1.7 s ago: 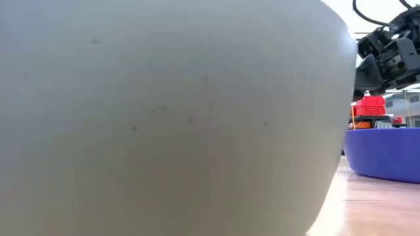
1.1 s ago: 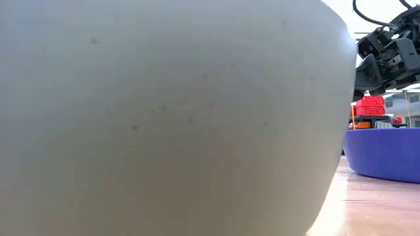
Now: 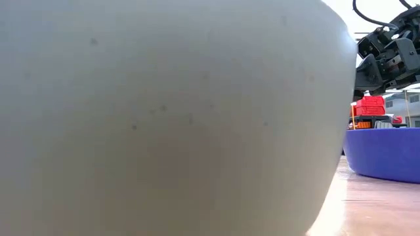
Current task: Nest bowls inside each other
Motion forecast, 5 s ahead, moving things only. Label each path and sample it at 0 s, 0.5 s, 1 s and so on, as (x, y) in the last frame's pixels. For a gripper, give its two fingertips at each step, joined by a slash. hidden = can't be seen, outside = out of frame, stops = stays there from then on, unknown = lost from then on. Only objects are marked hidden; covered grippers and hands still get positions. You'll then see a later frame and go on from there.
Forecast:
purple bowl: (391, 155) (391, 155) (391, 155) (391, 155) (391, 155) (391, 155) (389, 145) (370, 102) (314, 8) hidden hidden
right gripper: (340, 94)/(348, 102) (340, 90)/(350, 98) (340, 87)/(351, 95) (337, 100)/(351, 106) (345, 116)/(348, 119) (370, 133)/(345, 130) (377, 139)/(350, 135) (353, 104)/(348, 104) (315, 16)/(325, 22) outside outside

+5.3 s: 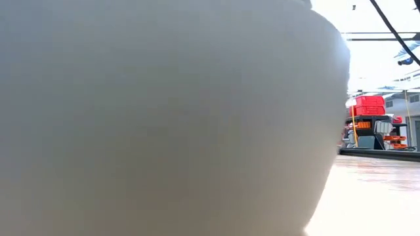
yellow bowl: hidden hidden hidden hidden hidden hidden hidden (253, 20) (226, 10) (228, 12) hidden
right gripper: outside (199, 56)/(223, 56) (243, 56)/(272, 59) (289, 92)/(315, 95) (285, 111)/(308, 113) (278, 92)/(295, 94) (271, 73)/(282, 75) (240, 8)/(249, 12) outside outside (210, 46)/(226, 49)

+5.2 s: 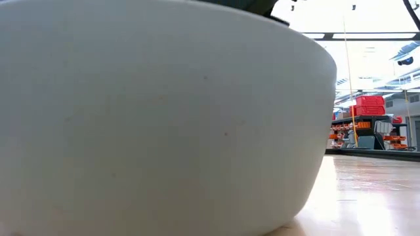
right gripper: (210, 46)/(226, 49) (183, 50)/(213, 54) (154, 58)/(184, 61) (156, 67)/(186, 70) (184, 61)/(214, 64) (247, 48)/(269, 61) (294, 50)/(313, 69) (319, 62)/(338, 82) (331, 68)/(341, 90) (331, 68)/(342, 90) (329, 64)/(341, 90)

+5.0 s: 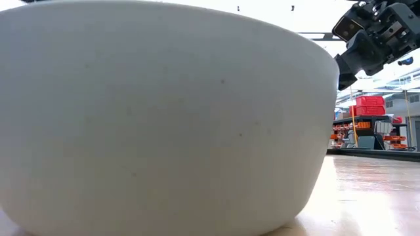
white bowl: (162, 119) (162, 119) (163, 119) (163, 119) (163, 119) (168, 118) (171, 117) (187, 118) (209, 121) (217, 123) (217, 123)
red bowl: hidden hidden (164, 10) (182, 10) (203, 19) (226, 19) (245, 15) (245, 23) (241, 31) hidden hidden
left gripper: outside outside outside outside outside outside outside outside outside (120, 64)/(150, 57) (24, 124)/(65, 114)
right gripper: (329, 64)/(341, 90) (327, 42)/(340, 64) (345, 51)/(363, 73) (345, 55)/(363, 77) (346, 58)/(363, 79) (346, 59)/(364, 81) (346, 60)/(364, 81) (352, 59)/(368, 81) (358, 58)/(374, 81) stops

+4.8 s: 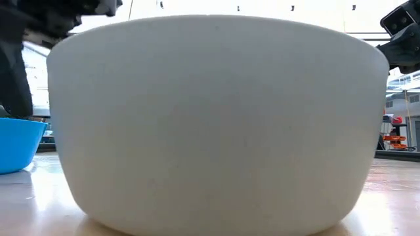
white bowl: (217, 123) (217, 123) (217, 123) (217, 123) (217, 123) (217, 123) (217, 123) (216, 122) (213, 118) (210, 115) (210, 115)
blue bowl: (13, 144) (12, 144) (11, 144) (23, 127) (78, 54) (139, 12) (178, 16) (205, 21) hidden hidden hidden
left gripper: (24, 119)/(71, 108) (23, 130)/(55, 122) (23, 141)/(39, 136) (48, 111)/(58, 108) outside outside outside (154, 29)/(163, 26) outside outside outside

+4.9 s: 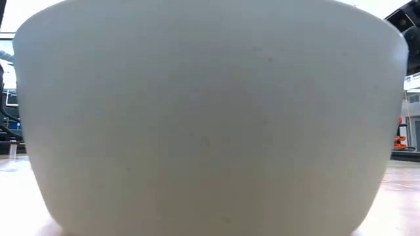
right gripper: (364, 62)/(379, 85) (363, 59)/(378, 82) (361, 54)/(376, 77) (365, 38)/(380, 63) (369, 21)/(385, 49) (373, 9)/(389, 38) (369, 41)/(384, 66) (366, 64)/(380, 84) (377, 82)/(387, 93) (371, 82)/(381, 92) (369, 79)/(379, 90)

